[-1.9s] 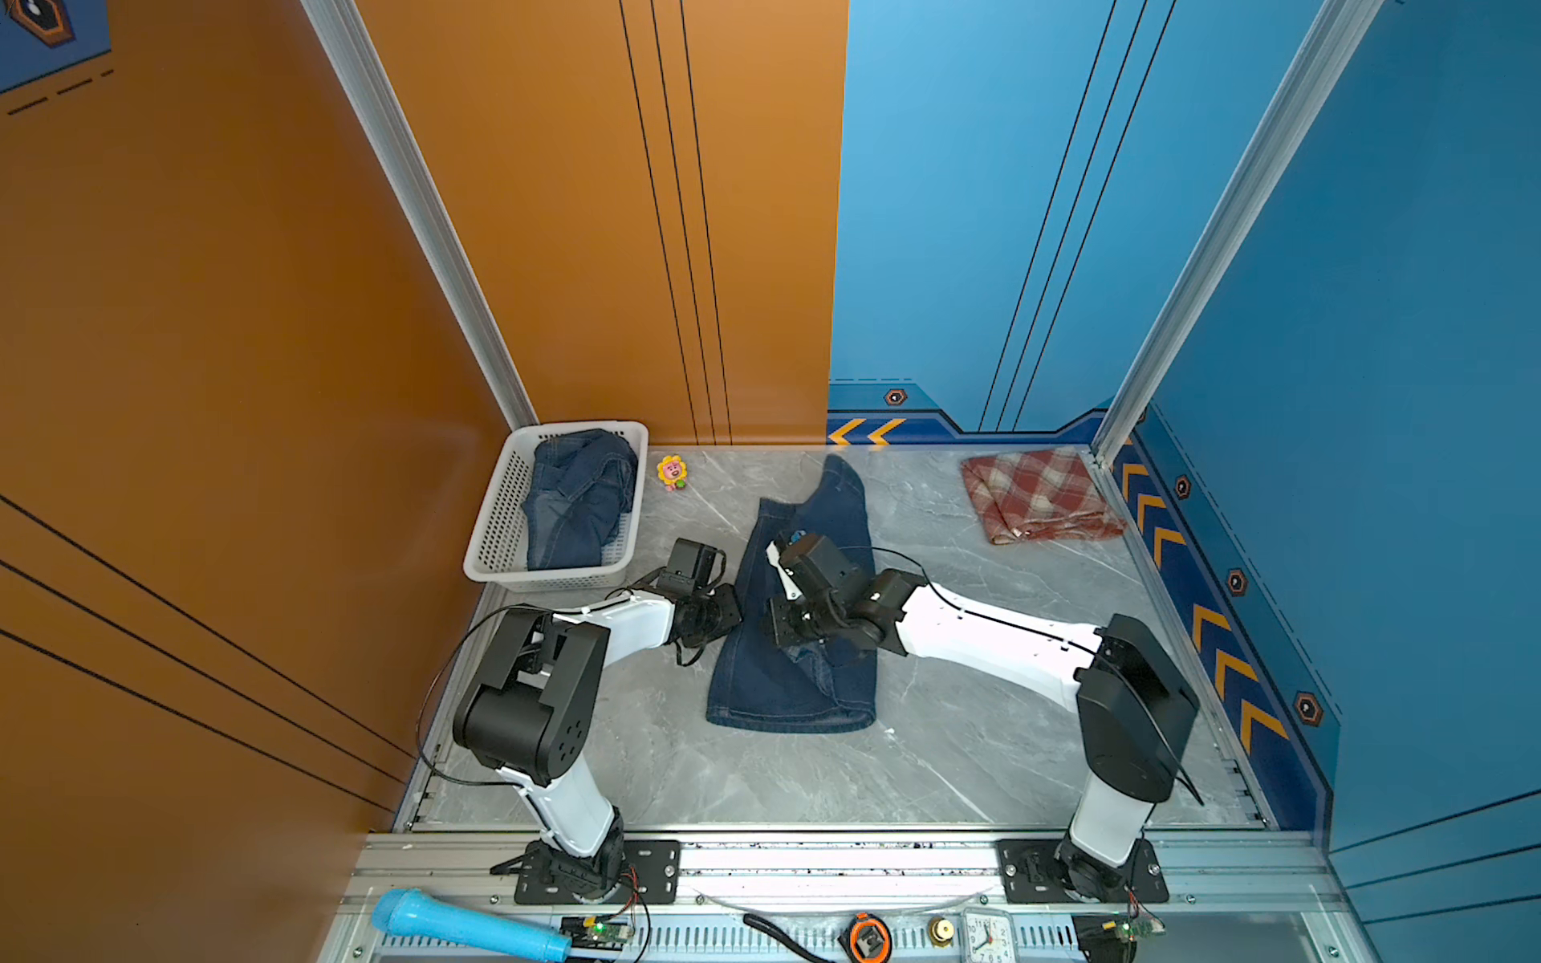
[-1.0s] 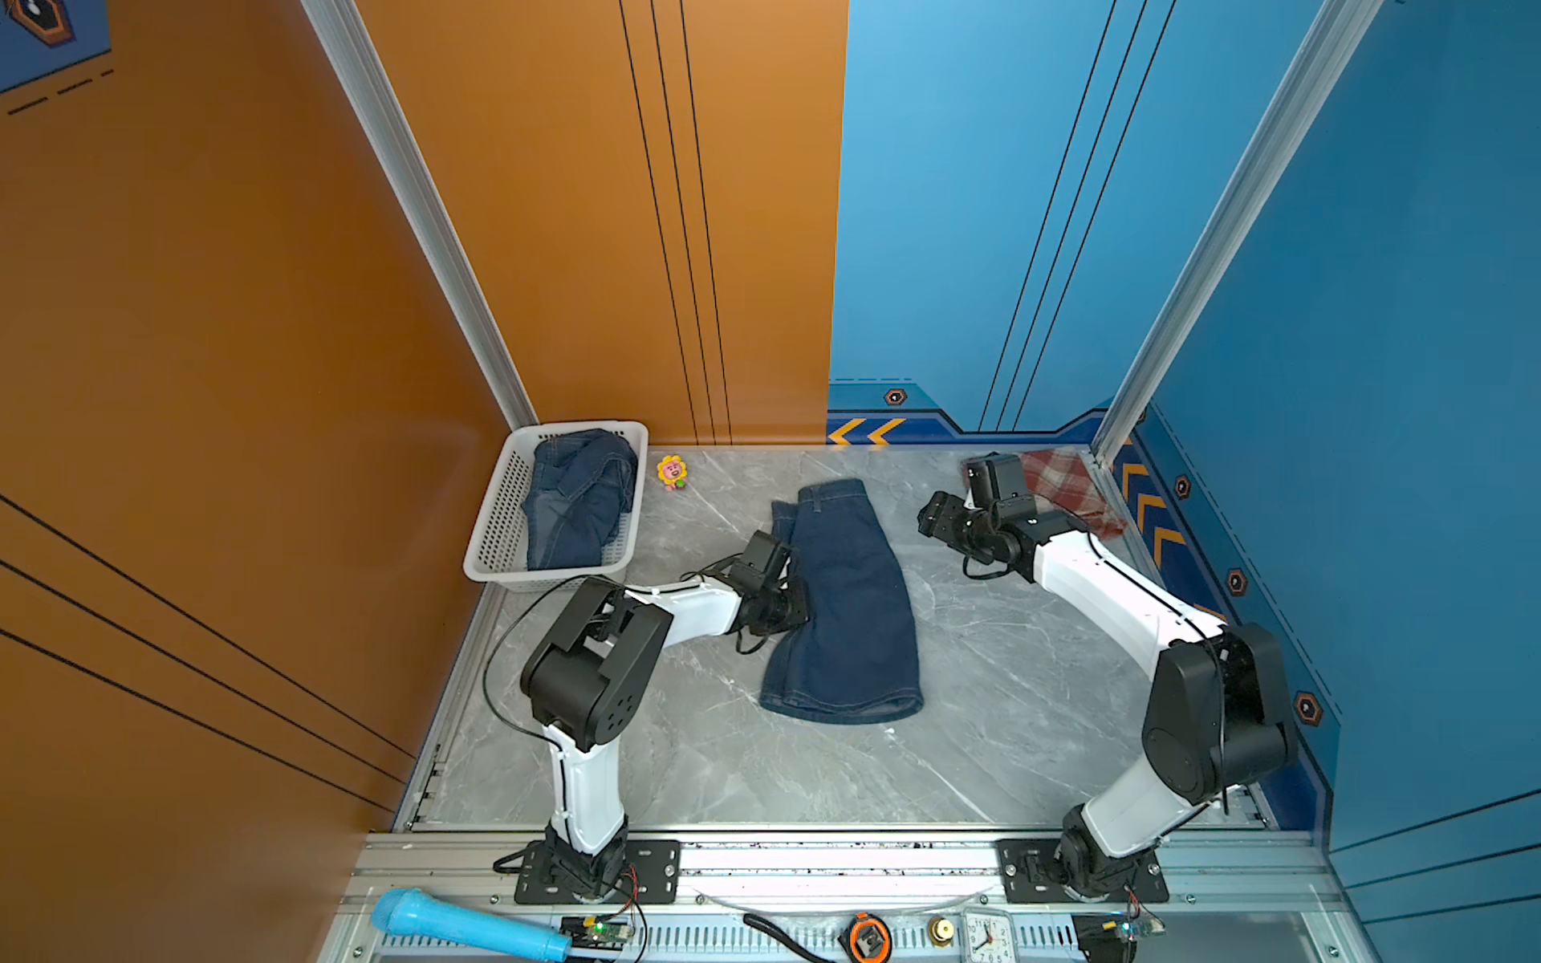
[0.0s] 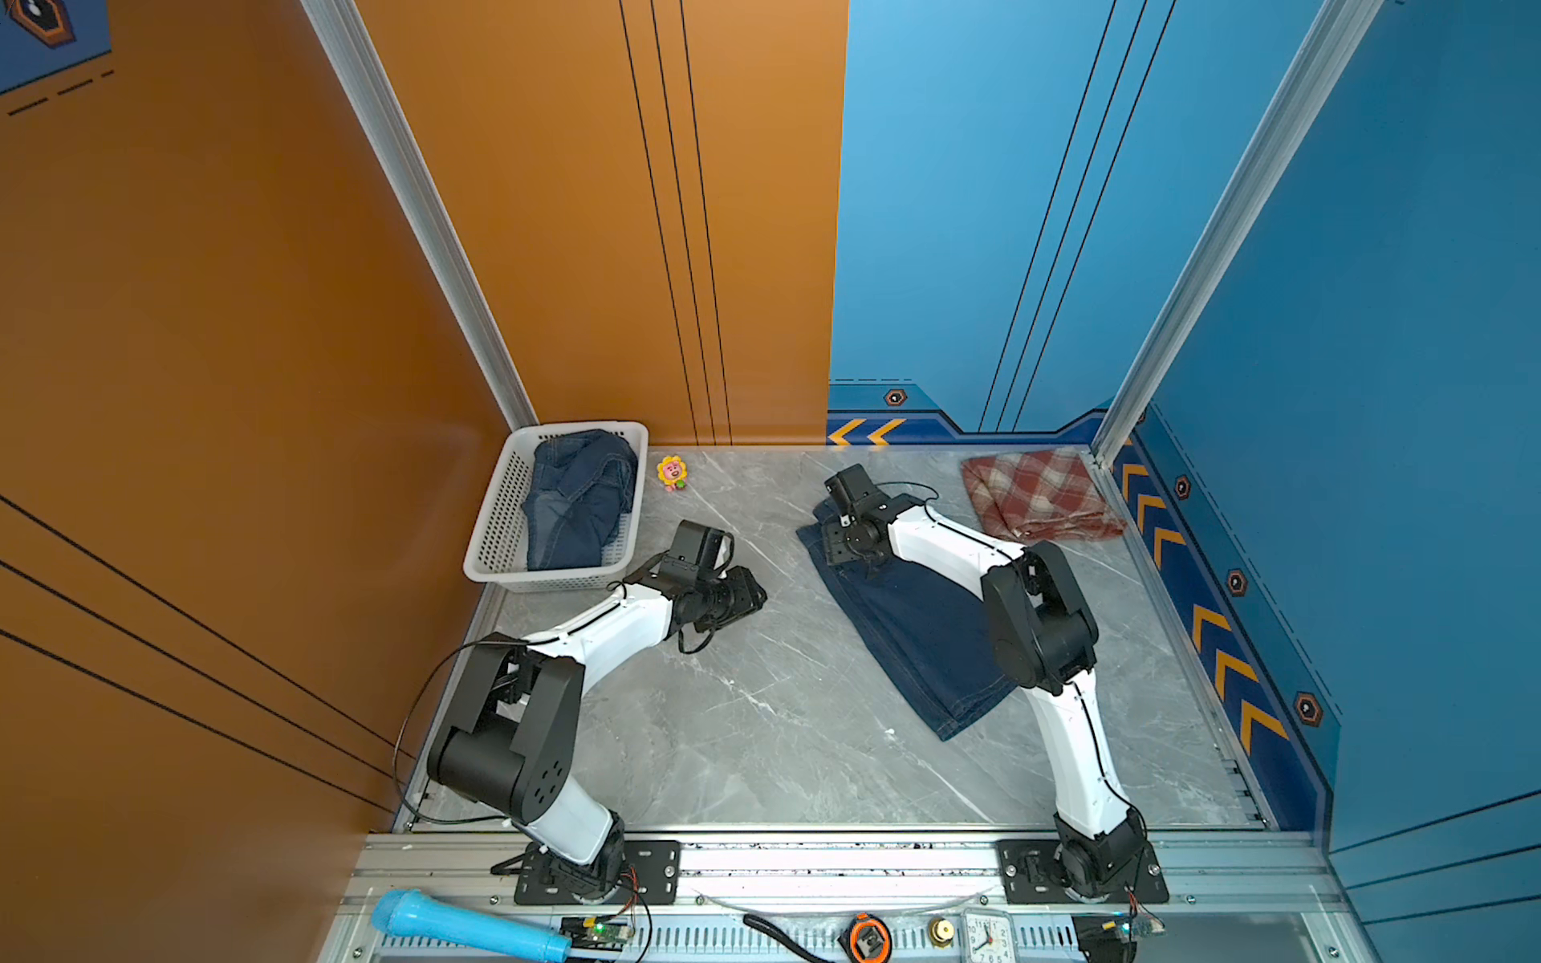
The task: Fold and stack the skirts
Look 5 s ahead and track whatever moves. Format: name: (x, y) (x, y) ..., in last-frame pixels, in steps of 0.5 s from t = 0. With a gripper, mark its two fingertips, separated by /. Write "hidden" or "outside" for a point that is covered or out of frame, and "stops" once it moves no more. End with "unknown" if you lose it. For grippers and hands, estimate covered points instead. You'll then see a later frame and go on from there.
blue denim skirt: (929, 612) (929, 612) (922, 617) (917, 619) (920, 616) (915, 613) (884, 589) (869, 580) stops
robot's left gripper: (743, 608)/(766, 597) (739, 612)/(763, 600) (739, 615)/(763, 602) (741, 611)/(765, 599) (785, 537)/(814, 531) (817, 551)/(847, 554) (777, 585)/(808, 586) (762, 566)/(796, 562) (706, 589)/(736, 575) (716, 585)/(742, 571) (738, 569)/(739, 568)
robot's right gripper: (832, 547)/(867, 541) (848, 539)/(849, 539) (846, 520)/(846, 520) (823, 577)/(858, 572) (904, 575)/(943, 584) (919, 574)/(958, 585) (856, 532)/(895, 534) (887, 532)/(928, 538) (955, 594)/(994, 613) (956, 597)/(981, 610) (967, 594)/(967, 595)

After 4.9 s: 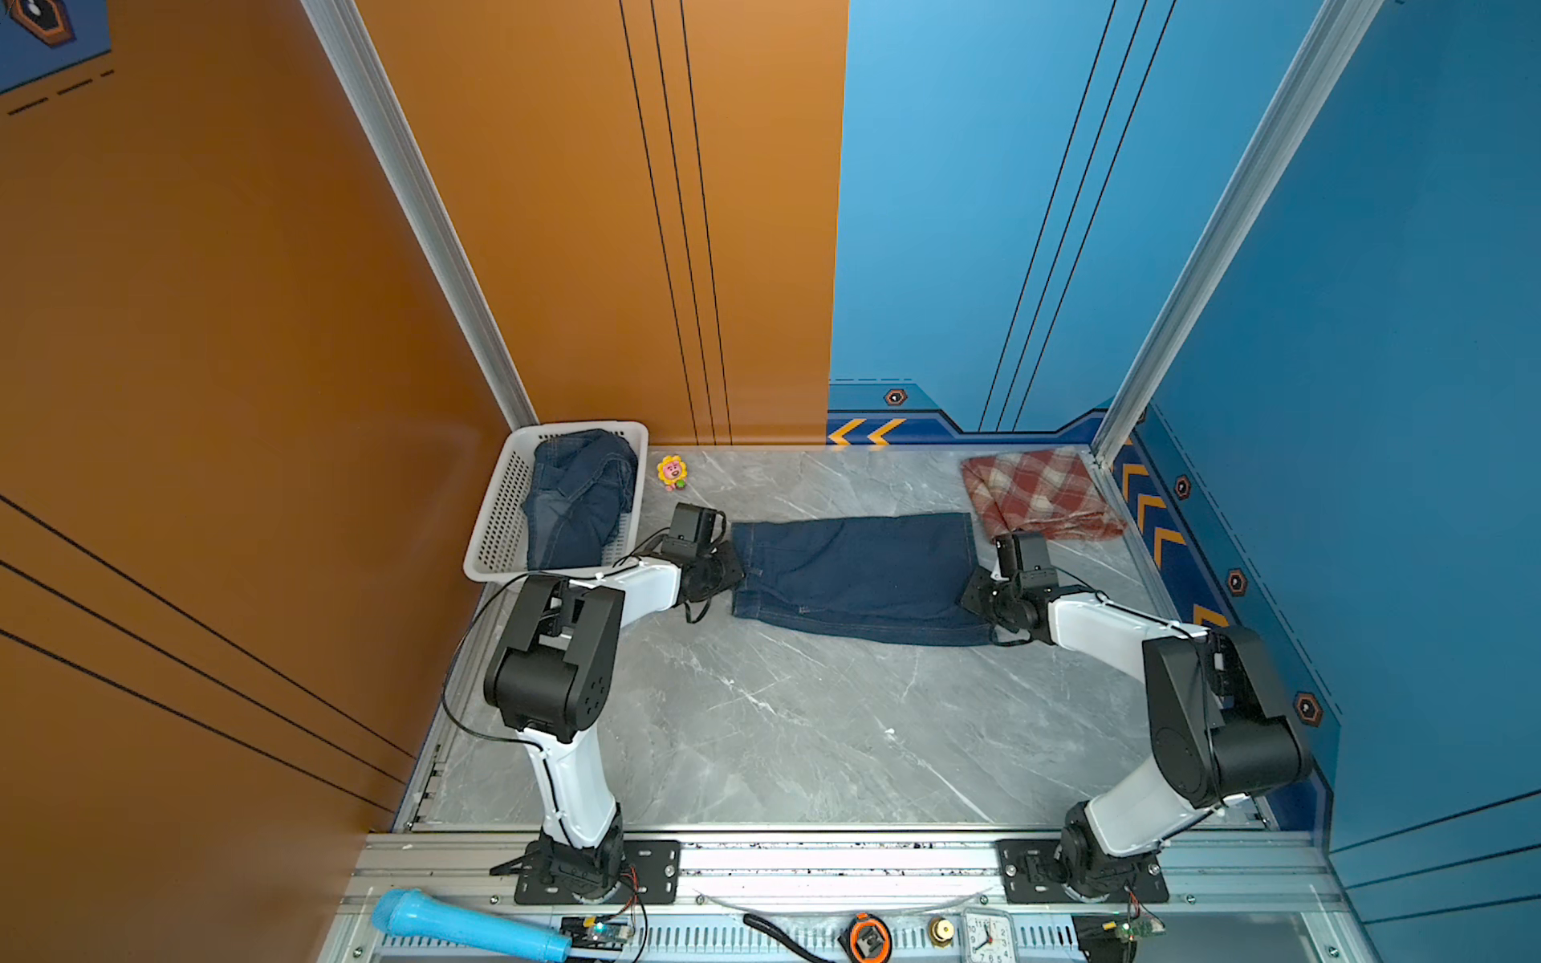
robot's left gripper: (736, 572)/(738, 571) (748, 523)/(750, 522) (754, 586)/(756, 586) (740, 610)/(741, 609) (728, 569)/(730, 568) (725, 590)/(726, 590) (711, 558)/(745, 546) (769, 535)/(797, 523) (768, 542)/(793, 530) stops
robot's right gripper: (966, 595)/(967, 596) (974, 530)/(975, 530) (996, 574)/(997, 574) (988, 636)/(989, 636) (995, 586)/(995, 586) (978, 656)/(981, 657) (952, 563)/(994, 582) (865, 517)/(900, 539) (843, 509)/(873, 534) (820, 488)/(846, 515) (820, 511)/(843, 540)

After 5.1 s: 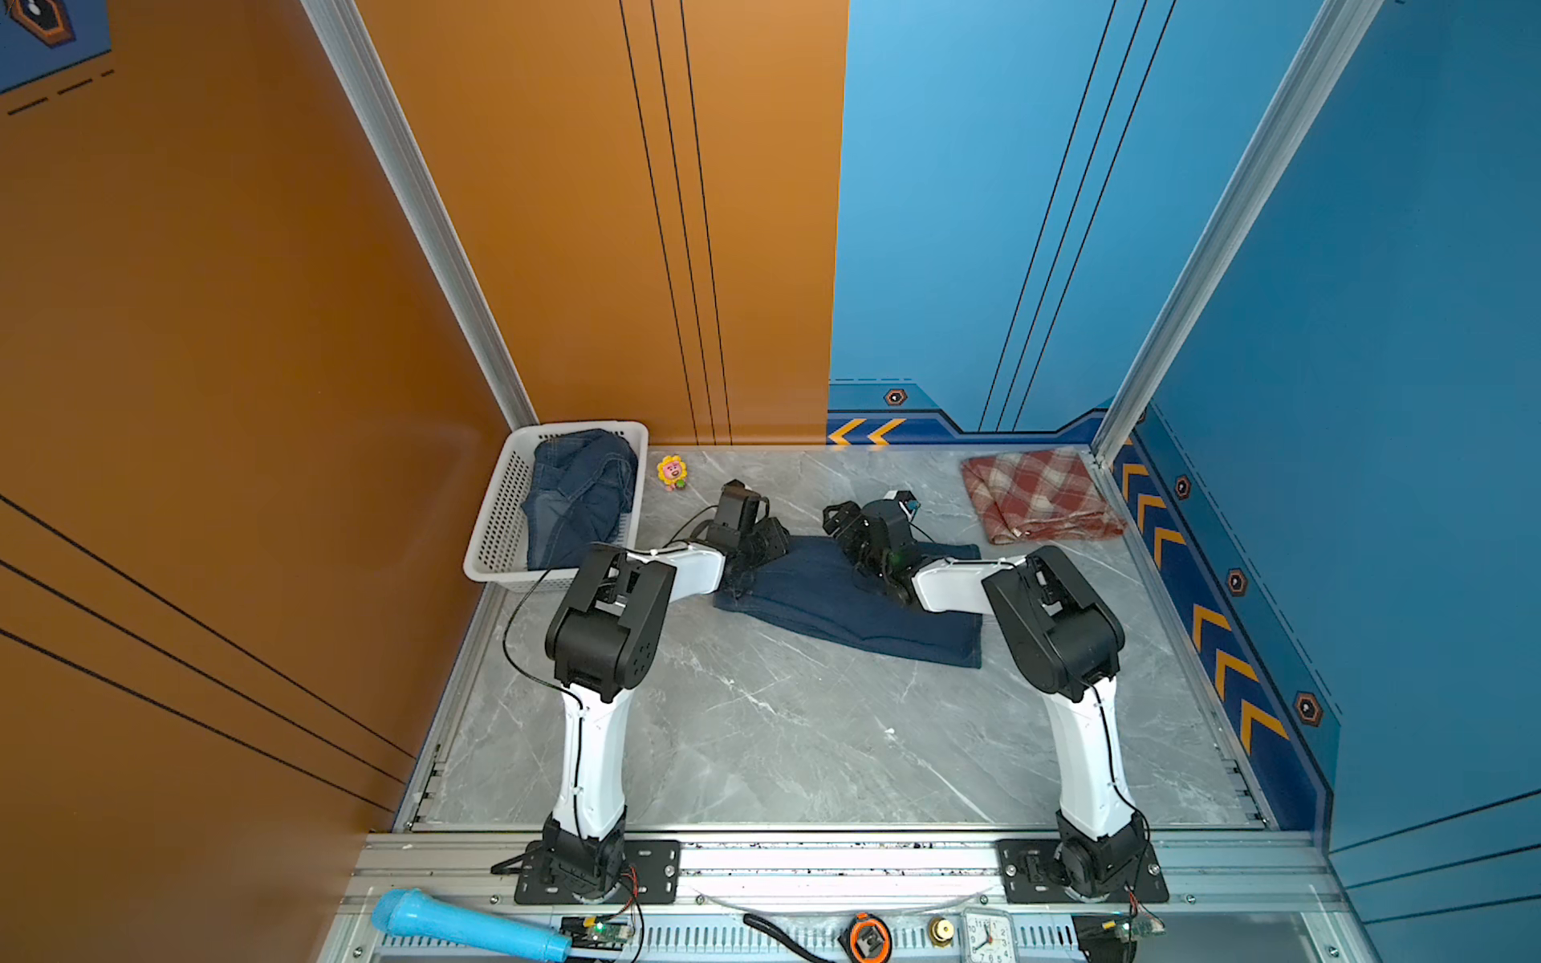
robot's left gripper: (768, 544)/(787, 535) (767, 545)/(786, 536) (759, 545)/(783, 534) (714, 538)/(762, 525) (688, 585)/(734, 571) (709, 600)/(747, 593) (713, 589)/(718, 588) (731, 544)/(736, 545) (805, 539)/(809, 542) (840, 564)/(844, 566) (859, 578)/(901, 594)
robot's right gripper: (828, 511)/(852, 540) (915, 518)/(938, 549) (955, 514)/(991, 542) (944, 561)/(989, 581) (934, 589)/(979, 606) (931, 606)/(971, 623) (929, 596)/(965, 614) (910, 593)/(927, 606) (885, 596)/(886, 597) (878, 591)/(880, 593) (910, 584)/(924, 602)

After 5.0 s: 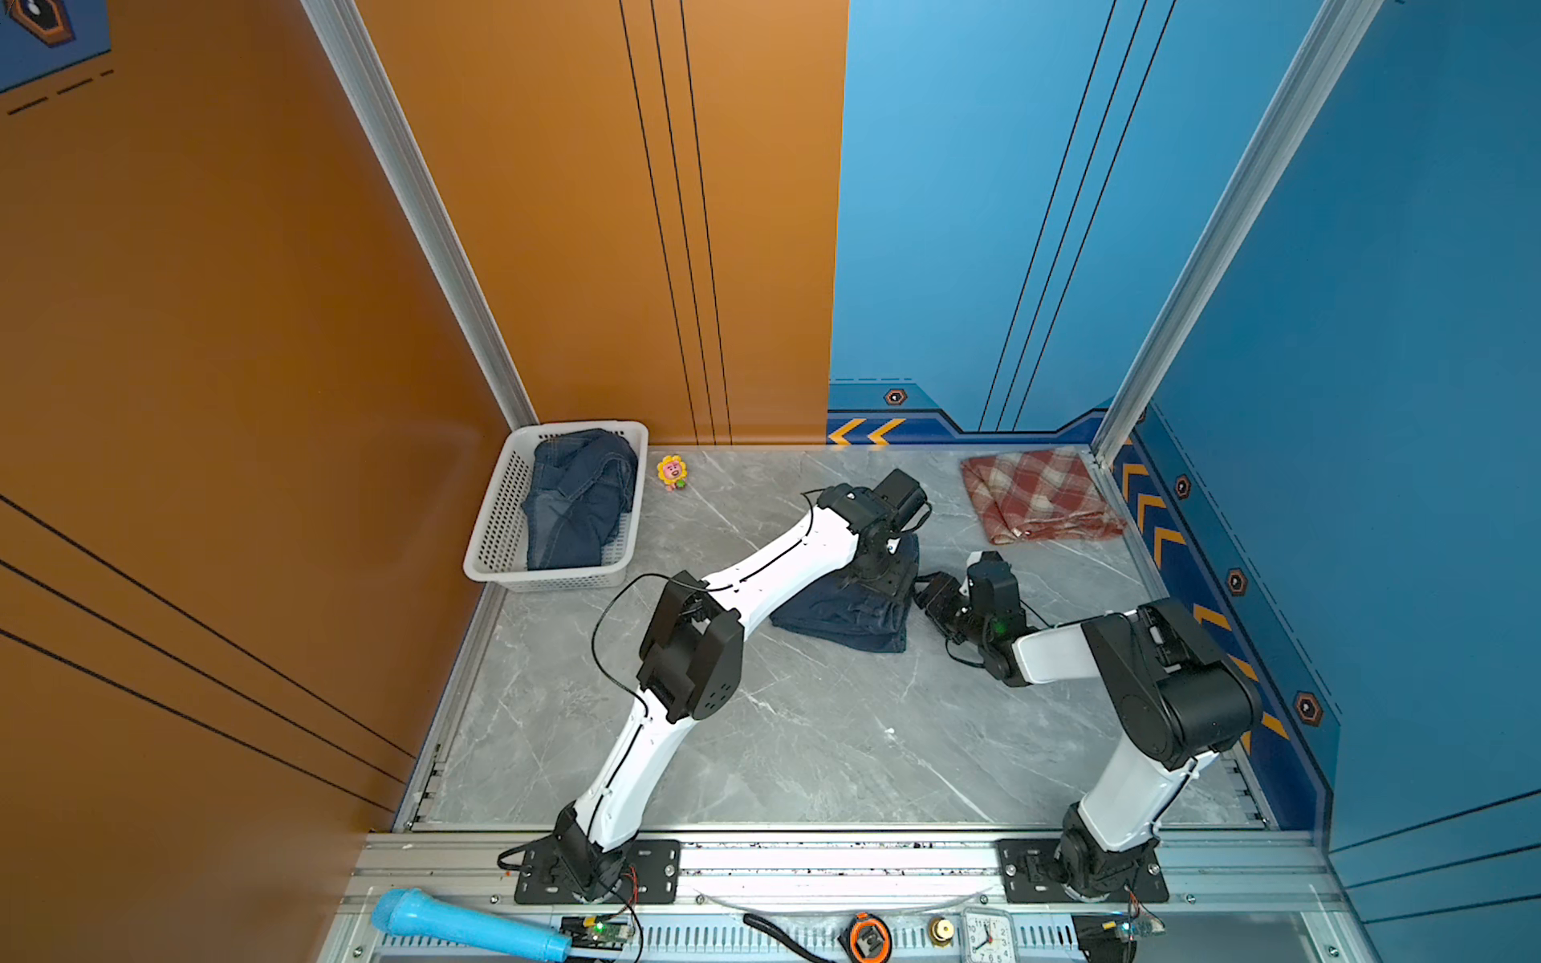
robot's left gripper: (859, 578)/(901, 594) (833, 548)/(879, 557) (792, 548)/(835, 548) (804, 543)/(847, 542) (832, 553)/(870, 550) (822, 542)/(860, 537) (798, 576)/(835, 570) (804, 589)/(840, 586) (811, 598)/(847, 598) (811, 591)/(849, 590) (822, 545)/(856, 539)
robot's right gripper: (910, 584)/(924, 602) (919, 591)/(941, 613) (890, 582)/(920, 606) (889, 595)/(891, 596) (889, 596)/(892, 598) (888, 594)/(899, 602) (901, 541)/(927, 553) (854, 546)/(867, 553) (856, 551)/(868, 558) (870, 518)/(890, 530) (877, 552)/(889, 559)

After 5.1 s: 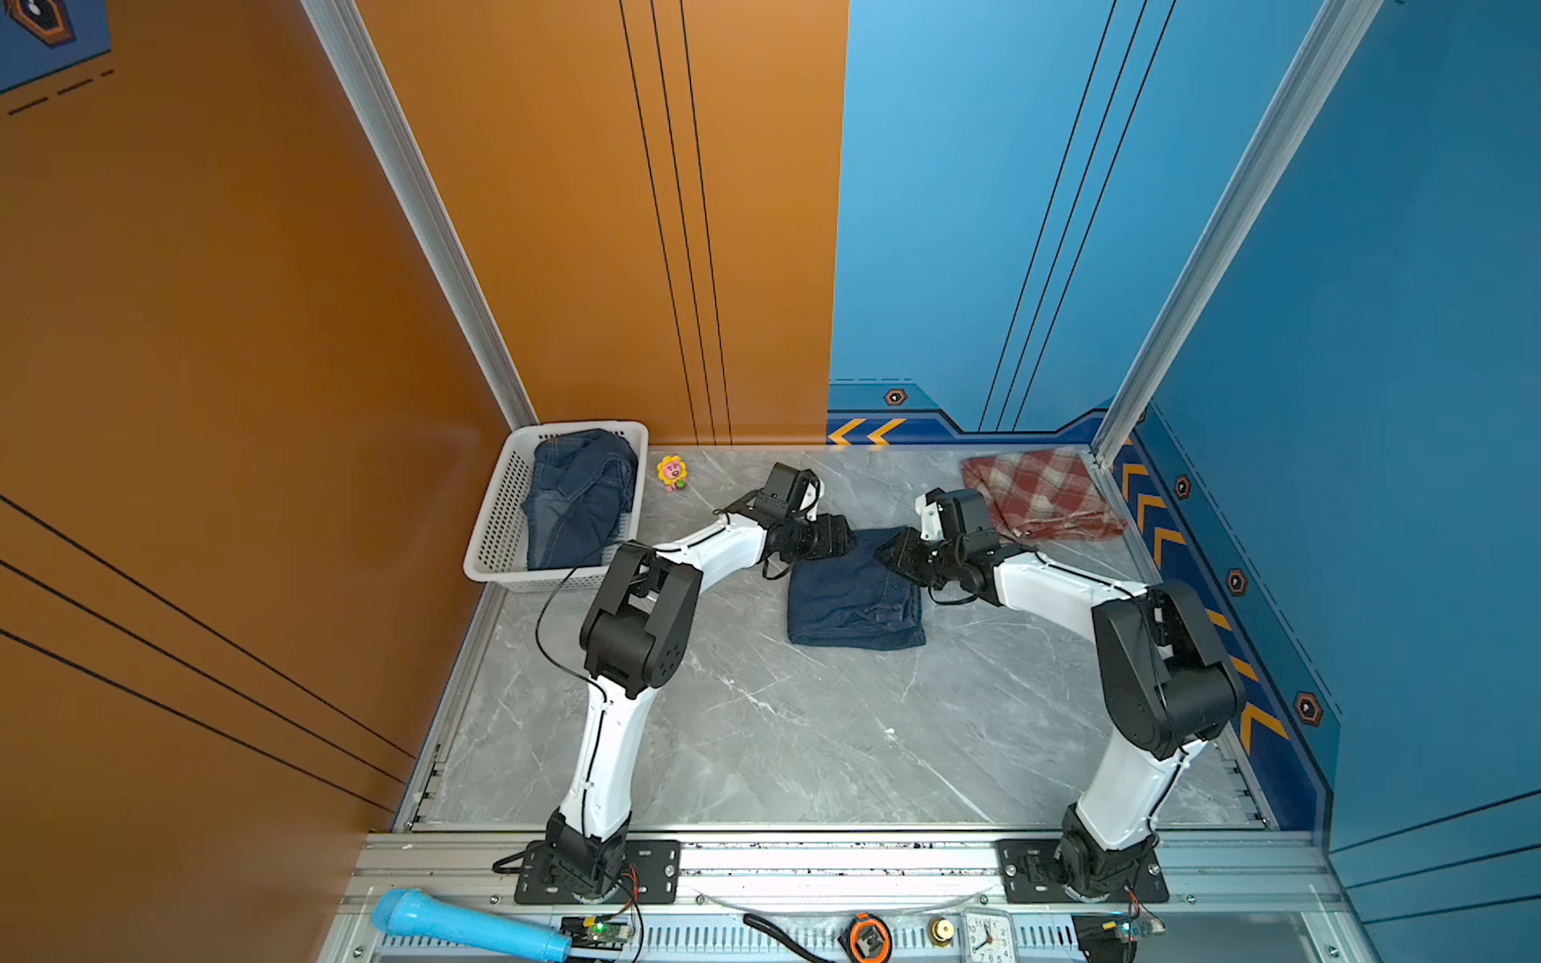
blue denim skirt: (855, 587) (854, 585) (858, 585) (860, 585) (860, 585) (860, 585) (860, 585) (859, 576) (950, 495) (1024, 451) (1055, 447)
robot's left gripper: (823, 549)/(857, 543) (829, 545)/(861, 539) (832, 547)/(863, 540) (831, 538)/(864, 531) (827, 540)/(864, 540) (812, 562)/(849, 564) (817, 565)/(854, 569) (818, 561)/(855, 565) (808, 522)/(860, 528) (832, 559)/(884, 569) (839, 559)/(891, 569)
robot's right gripper: (874, 554)/(886, 561) (844, 579)/(855, 583) (859, 621)/(869, 624) (899, 571)/(922, 586) (903, 581)/(933, 606) (896, 573)/(924, 596) (882, 573)/(902, 589) (880, 574)/(884, 579) (963, 469)/(966, 474) (1084, 398)/(1086, 406) (1089, 418)/(1089, 425)

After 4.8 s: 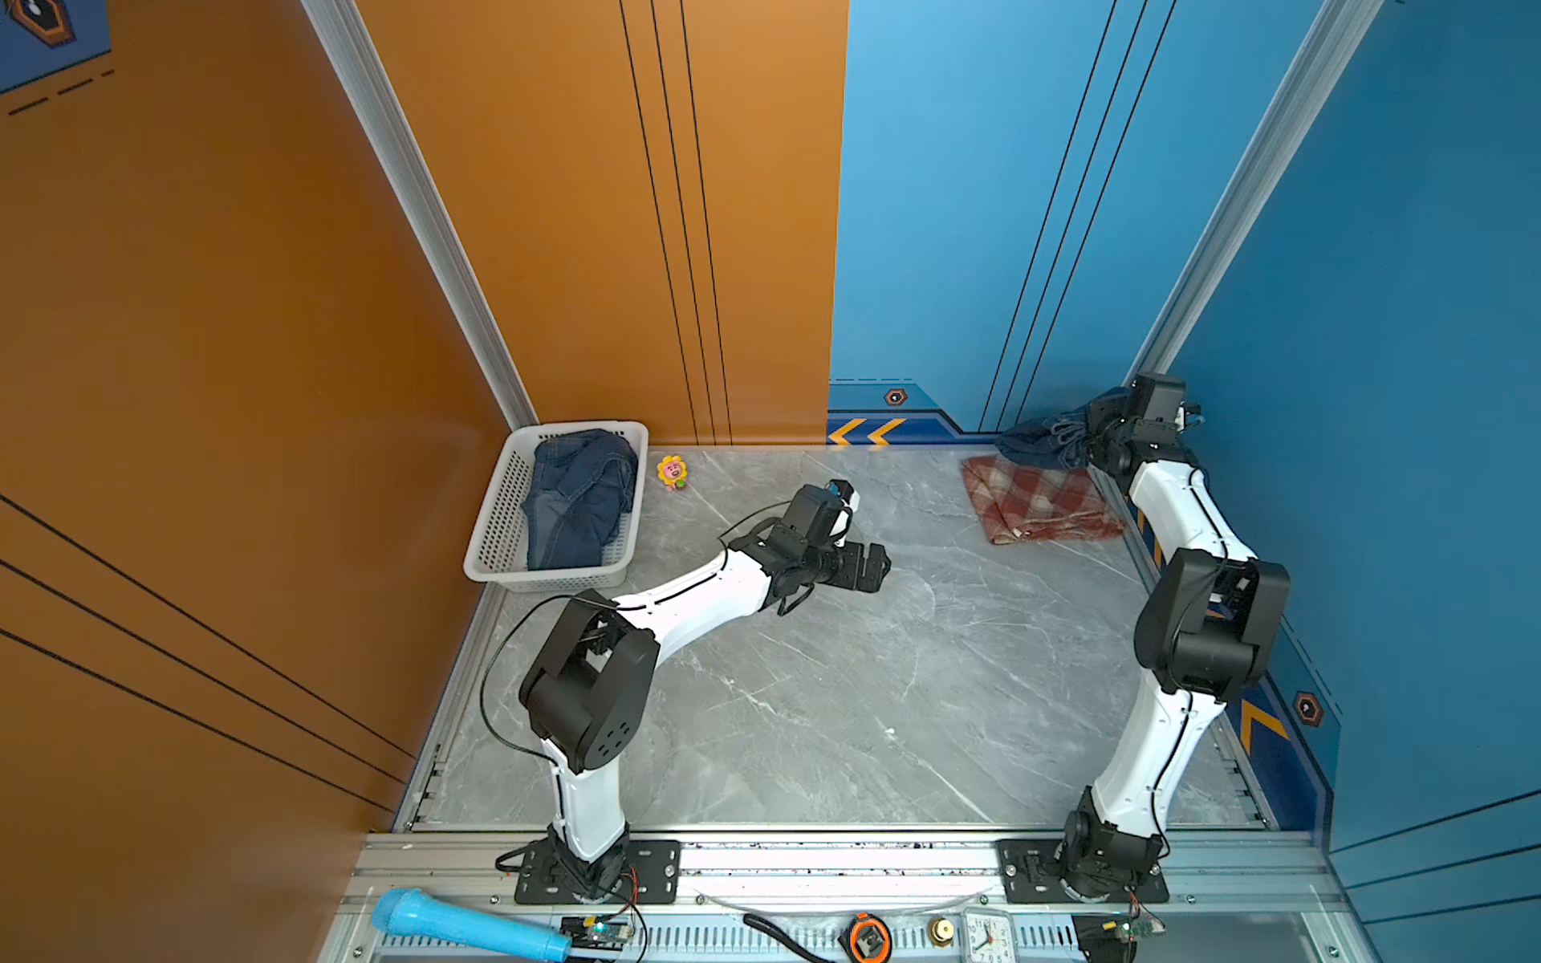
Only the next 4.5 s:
blue denim skirt: (1062, 436) (1043, 469) (1050, 484) stops
robot's left gripper: (838, 557)/(890, 567) (840, 562)/(892, 571) (842, 568)/(892, 576) (826, 564)/(877, 573) (724, 503)/(782, 504) (593, 497)/(645, 475) (569, 482)/(612, 451) (594, 486)/(624, 453) (614, 473)/(614, 472) (588, 412)/(589, 411)
robot's right gripper: (1095, 408)/(1096, 415) (1076, 449)/(1076, 456) (1065, 472)/(1073, 522) (1057, 495)/(1098, 532) (979, 477)/(1029, 495) (916, 499)/(967, 504) (877, 524)/(927, 520) (823, 541)/(869, 515) (768, 580)/(808, 542) (772, 566)/(814, 529)

